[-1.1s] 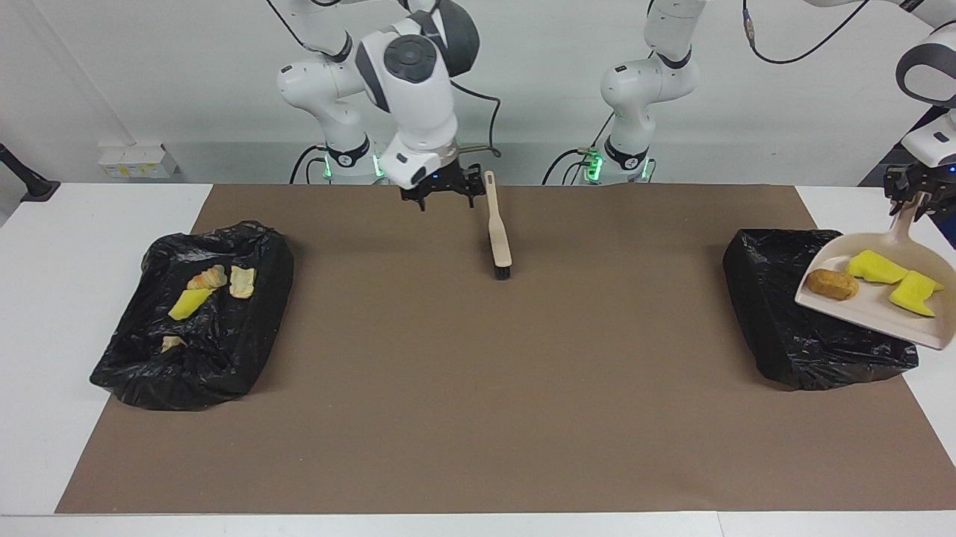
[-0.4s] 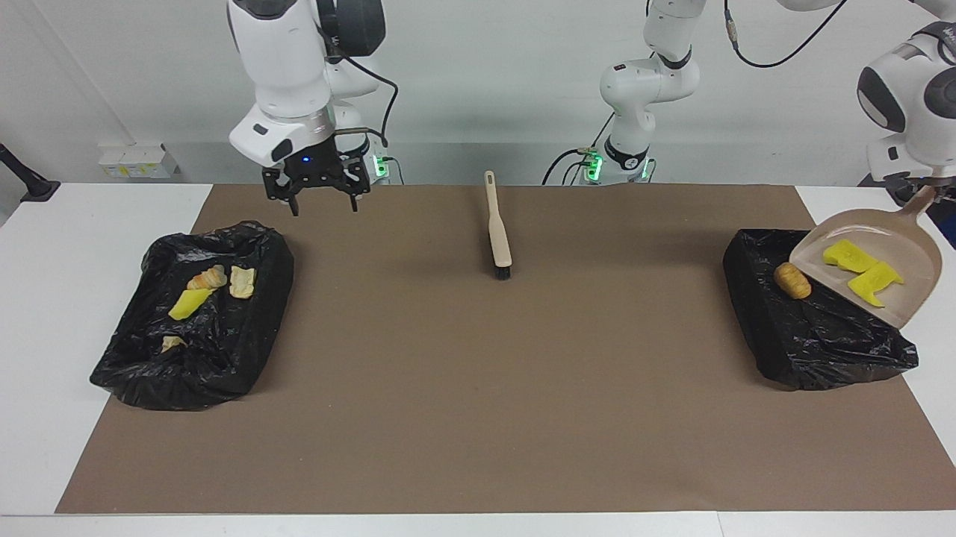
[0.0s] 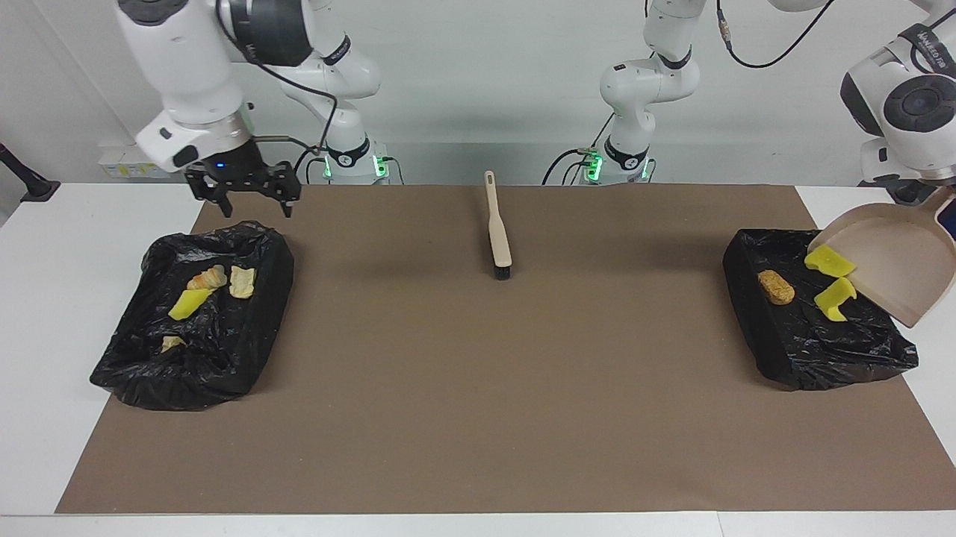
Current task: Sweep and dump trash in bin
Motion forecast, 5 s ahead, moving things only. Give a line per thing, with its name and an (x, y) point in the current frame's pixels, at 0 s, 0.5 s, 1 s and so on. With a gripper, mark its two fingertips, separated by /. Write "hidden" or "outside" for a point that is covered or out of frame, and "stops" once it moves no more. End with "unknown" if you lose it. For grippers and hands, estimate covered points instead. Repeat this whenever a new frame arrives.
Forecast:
beige dustpan: (890, 260) (892, 264) (821, 288) (734, 315) (613, 323) (537, 340) (508, 357) stops
yellow and green sponge piece: (829, 261) (803, 291) hidden (802, 292) stops
robot's left gripper: (946, 182)/outside outside (886, 211)/(904, 220) (756, 235)/(775, 241) (608, 247)/(625, 249) (510, 265)/(525, 266) (502, 295)/(516, 296) (493, 298)/(506, 298) (488, 300)/(524, 301) (557, 317)/(602, 311) (666, 282)/(716, 280)
robot's right gripper: (230, 213)/(285, 213) (204, 194)/(259, 196) stops

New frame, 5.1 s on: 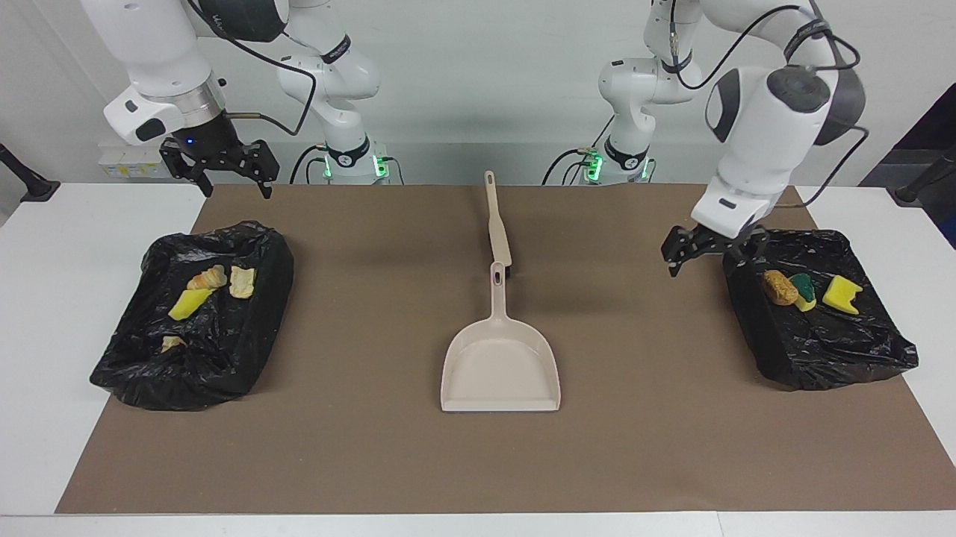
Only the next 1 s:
robot's left gripper: (676, 272)/(726, 271) (705, 221)/(757, 218) (717, 184)/(769, 180)

